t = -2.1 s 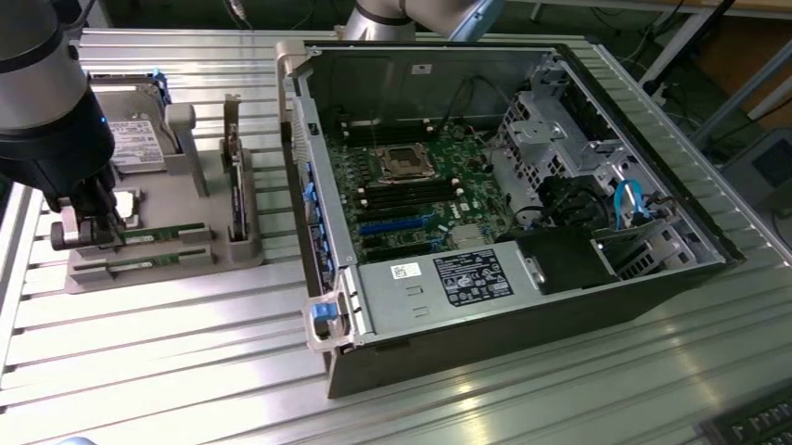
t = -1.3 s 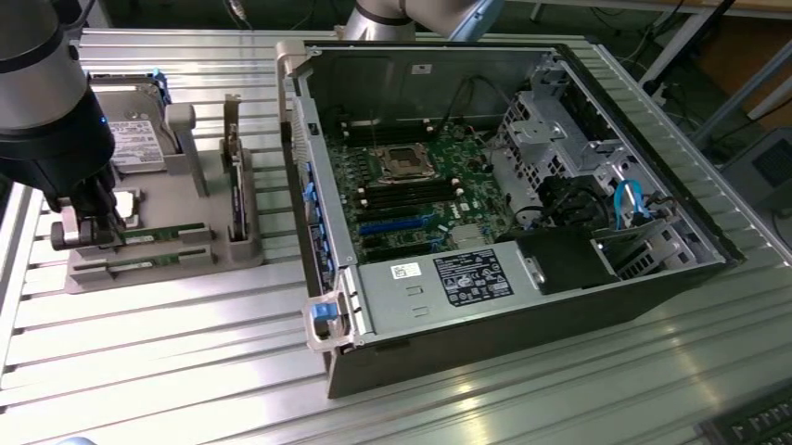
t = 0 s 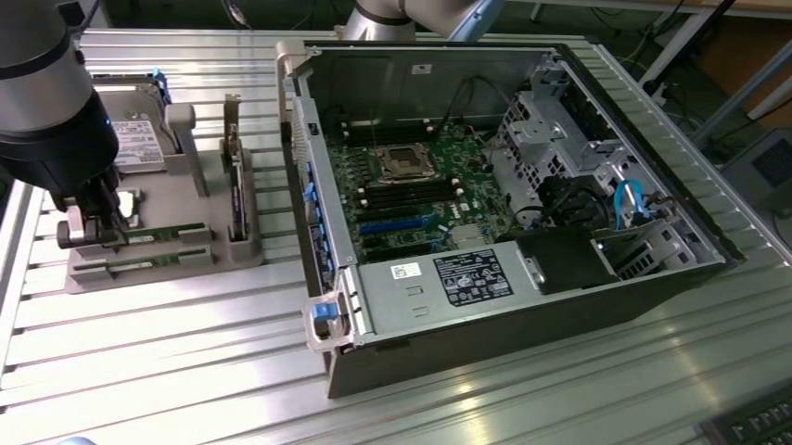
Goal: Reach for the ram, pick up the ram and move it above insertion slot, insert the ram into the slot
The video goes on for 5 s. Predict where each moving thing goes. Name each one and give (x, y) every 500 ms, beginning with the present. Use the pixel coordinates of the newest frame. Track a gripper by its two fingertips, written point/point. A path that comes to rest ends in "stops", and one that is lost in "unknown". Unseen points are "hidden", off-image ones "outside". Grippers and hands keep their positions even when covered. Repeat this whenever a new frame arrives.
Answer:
black robot gripper: (118, 245)/(119, 229) (121, 246)/(123, 230) (124, 247)/(125, 231) (126, 250)/(127, 234) (128, 252)/(129, 236) (130, 255)/(131, 239) (132, 256)/(133, 240) stops

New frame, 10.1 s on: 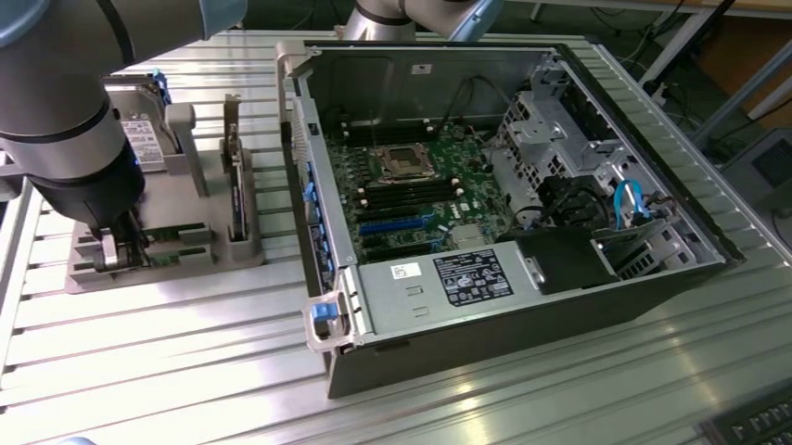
green RAM stick: (141, 262) (141, 262) (141, 262) (141, 262) (141, 261) (140, 261) (140, 260) (136, 253) (129, 243) (123, 233) (116, 225)
black robot gripper: (140, 266)/(140, 250) (141, 267)/(141, 251) (142, 268)/(142, 252) (144, 268)/(142, 254) (144, 267)/(143, 255) (144, 265)/(143, 256) (145, 264)/(143, 257) (141, 257)/(140, 251) (133, 247)/(133, 241) (126, 237)/(126, 231) (120, 229)/(120, 223)

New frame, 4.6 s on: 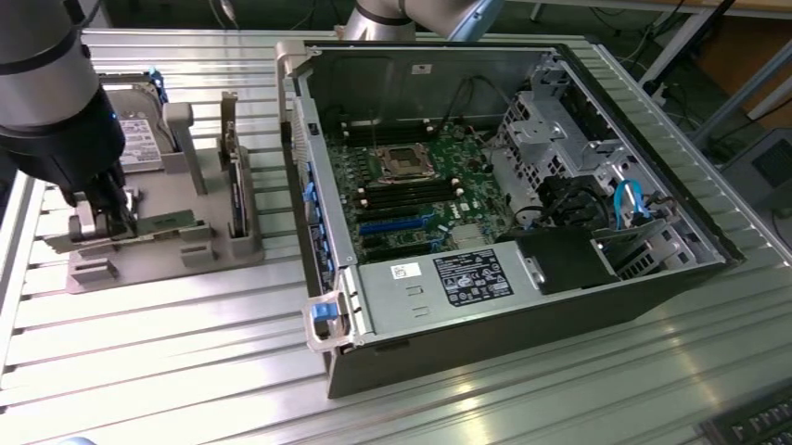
green RAM stick: (121, 231) (115, 224) (107, 212) (103, 205) (97, 197) (92, 188) (88, 183) (88, 178) (89, 174) (118, 159) (146, 145)
black robot gripper: (125, 235)/(125, 229) (119, 227)/(119, 221) (111, 216)/(111, 210) (106, 209)/(106, 203) (100, 200)/(100, 194) (94, 192)/(94, 185) (91, 186)/(91, 180) (90, 182)/(90, 176) (92, 178)/(92, 172) (119, 163)/(119, 157) (147, 148)/(147, 142)

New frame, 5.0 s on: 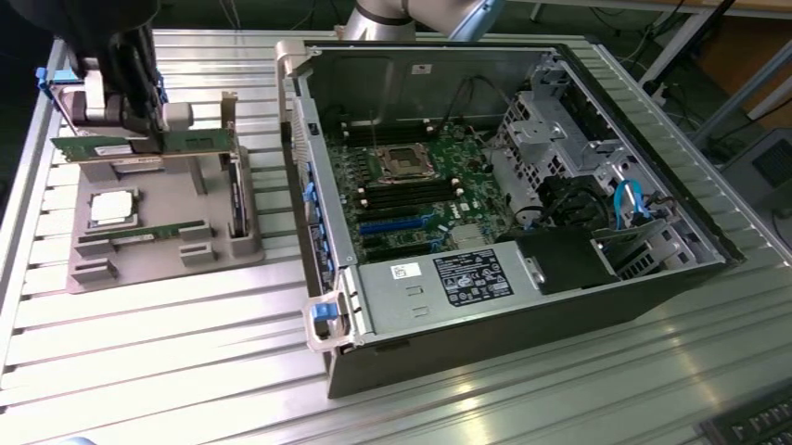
green RAM stick: (146, 145) (181, 135) (211, 128) (233, 124) (266, 120) (296, 117) (324, 114) (345, 112) (366, 110) (387, 108) (410, 107)
black robot gripper: (147, 148)/(147, 142) (181, 139)/(181, 133) (211, 132)/(211, 126) (235, 127)/(235, 121) (270, 124)/(270, 118) (300, 121)/(300, 114) (327, 117)/(327, 111) (348, 116)/(348, 110) (369, 114)/(369, 108) (391, 112)/(391, 106) (415, 110)/(415, 104)

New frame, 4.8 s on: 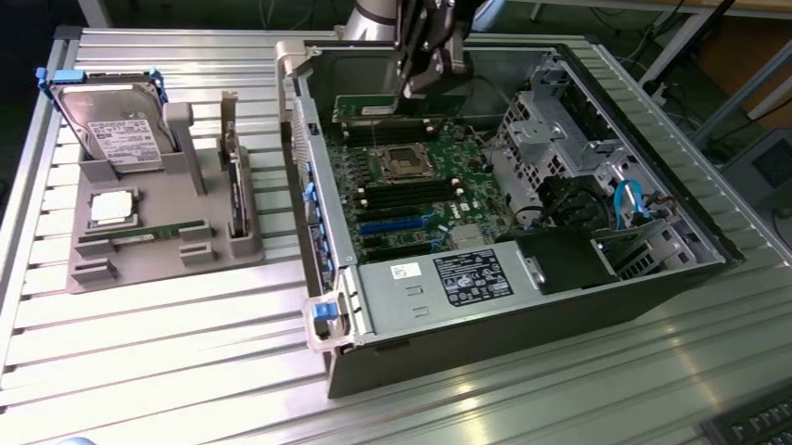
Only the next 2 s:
green RAM stick: (400, 108) (426, 105) (444, 103) (451, 103) (458, 102)
black robot gripper: (405, 111)/(405, 105) (430, 109)/(430, 103) (448, 107)/(448, 101) (455, 106)/(455, 100) (462, 105)/(462, 99)

